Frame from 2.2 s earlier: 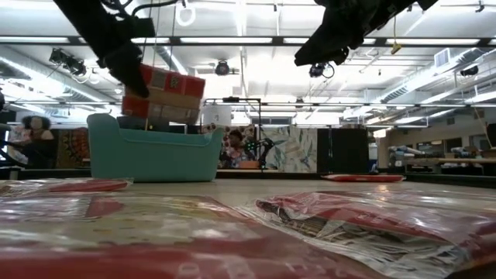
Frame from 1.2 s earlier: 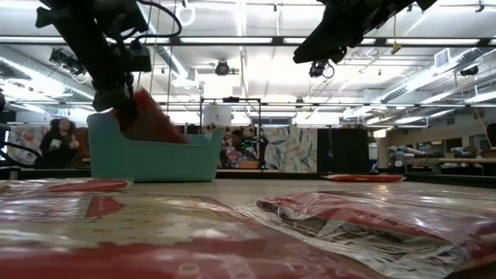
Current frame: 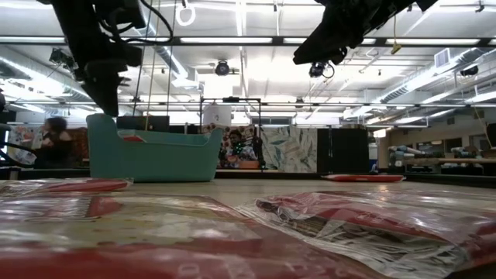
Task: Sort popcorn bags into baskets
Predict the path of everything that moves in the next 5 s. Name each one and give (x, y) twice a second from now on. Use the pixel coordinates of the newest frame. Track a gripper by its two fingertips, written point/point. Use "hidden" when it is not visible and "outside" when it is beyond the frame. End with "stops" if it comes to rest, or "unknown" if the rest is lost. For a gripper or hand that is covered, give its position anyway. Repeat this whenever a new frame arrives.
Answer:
red popcorn bag: (153, 149) (153, 149) (153, 149) (153, 149) (148, 142) (143, 137) hidden hidden hidden hidden hidden
robot's left gripper: (112, 117)/(116, 118) (149, 116)/(155, 116) (159, 139)/(169, 141) (152, 157)/(157, 163) (146, 160)/(147, 161) (163, 139)/(163, 139) (157, 149)/(155, 151) (171, 129)/(168, 134) (194, 114)/(193, 117) (206, 110)/(204, 112) (191, 80)/(190, 79)
robot's right gripper: (294, 57)/(293, 63) (291, 87)/(290, 91) (288, 88)/(287, 92) (289, 86)/(287, 91) (289, 86)/(288, 91) (290, 85)/(288, 90) (291, 84)/(289, 90) (309, 117)/(308, 118) (327, 139)/(327, 135) (347, 149)/(347, 143) (367, 176)/(364, 167)

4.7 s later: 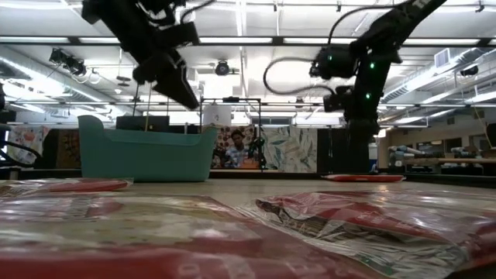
red popcorn bag: (363, 178) (363, 178) (363, 177) (361, 172) (323, 153) (277, 123) (228, 106) (181, 106) (158, 123) (153, 136) hidden
robot's left gripper: (198, 107)/(197, 109) (188, 64)/(187, 62) (186, 50)/(184, 47) (186, 49)/(183, 47) (188, 50)/(188, 48) (180, 28)/(181, 22) outside outside outside outside (157, 0)/outside
robot's right gripper: (351, 155)/(350, 149) (373, 181)/(370, 172) (366, 182)/(365, 178) (362, 172)/(362, 172) (331, 148)/(331, 148) (282, 112)/(282, 112) (234, 100)/(234, 99) (187, 101)/(188, 100) (158, 119)/(159, 118) (162, 134)/(164, 122) (158, 102)/(161, 91)

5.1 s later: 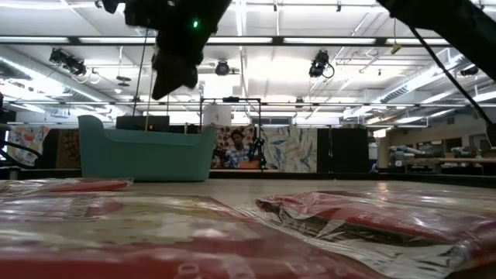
red popcorn bag: (381, 226) (381, 226) (381, 226) (381, 226) (381, 226) (381, 226) (381, 226) (383, 223) (373, 207) (368, 166) (368, 177)
robot's left gripper: (157, 1)/outside (148, 19)/(148, 8) (146, 39)/(144, 27) (148, 39)/(146, 28) (147, 39)/(146, 27) (142, 44)/(140, 33) (142, 45)/(140, 33) (141, 46)/(139, 34) (140, 46)/(138, 34) (141, 48)/(138, 36) (142, 64)/(132, 52)
robot's right gripper: (155, 98)/(158, 88) (149, 120)/(147, 110) (206, 121)/(202, 111) (290, 122)/(277, 116) (395, 88)/(361, 93) outside/(486, 128) outside outside outside (421, 106)/(420, 106) (408, 123)/(400, 119)

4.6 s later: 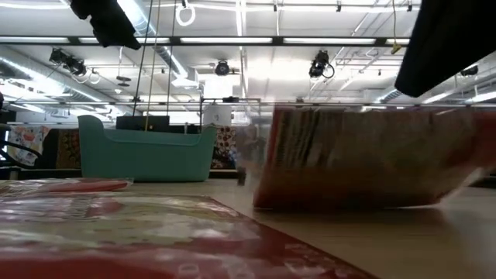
red popcorn bag: (367, 157) (368, 182) (368, 208) (368, 205) (356, 188) (330, 160) (285, 134) (263, 114) (242, 82) (226, 68) (202, 53)
robot's left gripper: (139, 48)/(135, 36) (143, 70)/(133, 58) (142, 65)/(132, 54) (138, 46)/(128, 31) (136, 43)/(125, 28) (148, 50)/(126, 37) (169, 86)/(140, 81) (189, 83)/(158, 78) (196, 75)/(176, 69) (188, 72)/(186, 71) (171, 53)/(169, 53)
robot's right gripper: (407, 94)/(407, 94) (425, 130)/(406, 123) (447, 228)/(388, 186) (428, 240)/(392, 206) (402, 211)/(401, 210) (339, 135)/(338, 135) (273, 85)/(273, 85) (258, 78)/(258, 78) (237, 27)/(237, 27) (221, 15)/(224, 16) outside

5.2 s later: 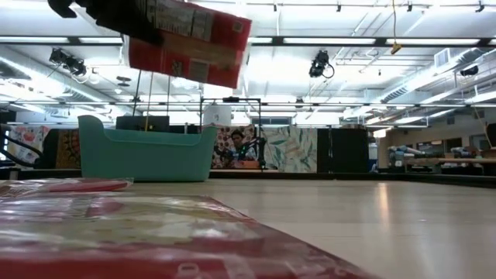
red popcorn bag: (188, 43) (178, 56) (167, 93) (162, 108) (160, 119) (157, 129) (158, 136) stops
red popcorn bag: (66, 187) (66, 187) (66, 187) (66, 187) (66, 187) (66, 187) (66, 187) (66, 187) (66, 187) (78, 187) (91, 187)
robot's left gripper: (165, 43)/(163, 44) (160, 60)/(160, 61) (150, 99)/(150, 100) (147, 111)/(148, 112) (141, 126)/(142, 129) (142, 111)/(143, 119) (151, 92)/(154, 96) (104, 80)/(83, 64) (66, 105)/(30, 101) (40, 172)/outside (106, 178)/(78, 188)
robot's right gripper: outside outside outside outside outside outside outside outside/(276, 1) outside/(275, 1) (273, 32)/(279, 34) (269, 30)/(275, 32)

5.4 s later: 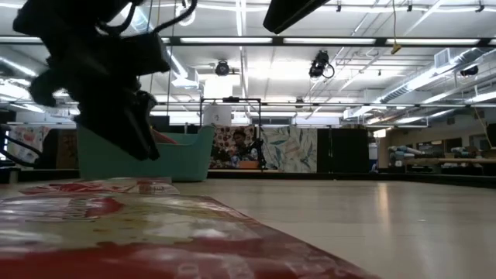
red popcorn bag: (101, 188) (101, 188) (101, 188) (114, 188) (135, 180) (155, 141) (168, 92) (168, 81) (159, 102) (154, 126) (151, 136)
robot's left gripper: (155, 159)/(146, 160) (109, 146)/(77, 162) (103, 159)/(56, 185) (109, 177)/(70, 202) (92, 194)/(85, 198) (118, 128)/(118, 129) (153, 72)/(153, 72) (161, 62)/(161, 62) (155, 86)/(155, 86) (154, 116)/(154, 116) (152, 134)/(151, 135)
robot's right gripper: (269, 29)/(274, 32) (269, 29)/(274, 32) (268, 29)/(273, 31) (265, 27)/(271, 30) (265, 27)/(271, 30) (266, 28)/(272, 31) (266, 28)/(272, 31) (265, 28)/(271, 31) (263, 26)/(269, 29) (261, 17)/(267, 21) (263, 14)/(269, 19)

